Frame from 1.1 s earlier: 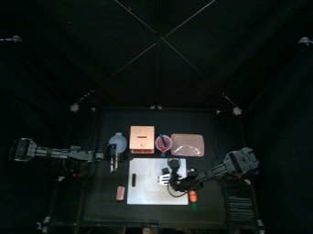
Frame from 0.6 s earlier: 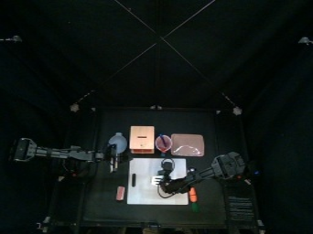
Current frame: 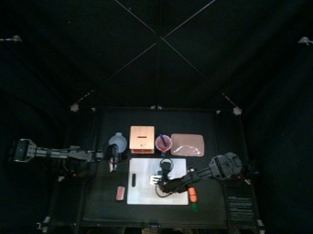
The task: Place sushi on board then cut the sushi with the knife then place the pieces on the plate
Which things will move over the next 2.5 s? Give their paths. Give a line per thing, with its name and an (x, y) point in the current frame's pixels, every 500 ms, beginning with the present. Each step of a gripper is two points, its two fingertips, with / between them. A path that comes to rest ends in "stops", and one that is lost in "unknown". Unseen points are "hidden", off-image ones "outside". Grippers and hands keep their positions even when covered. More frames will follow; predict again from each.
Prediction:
right gripper: (157, 179)/(164, 179) (160, 178)/(170, 174) (163, 176)/(176, 169) (166, 164)/(178, 154) (161, 156)/(167, 144) (157, 156)/(160, 143)

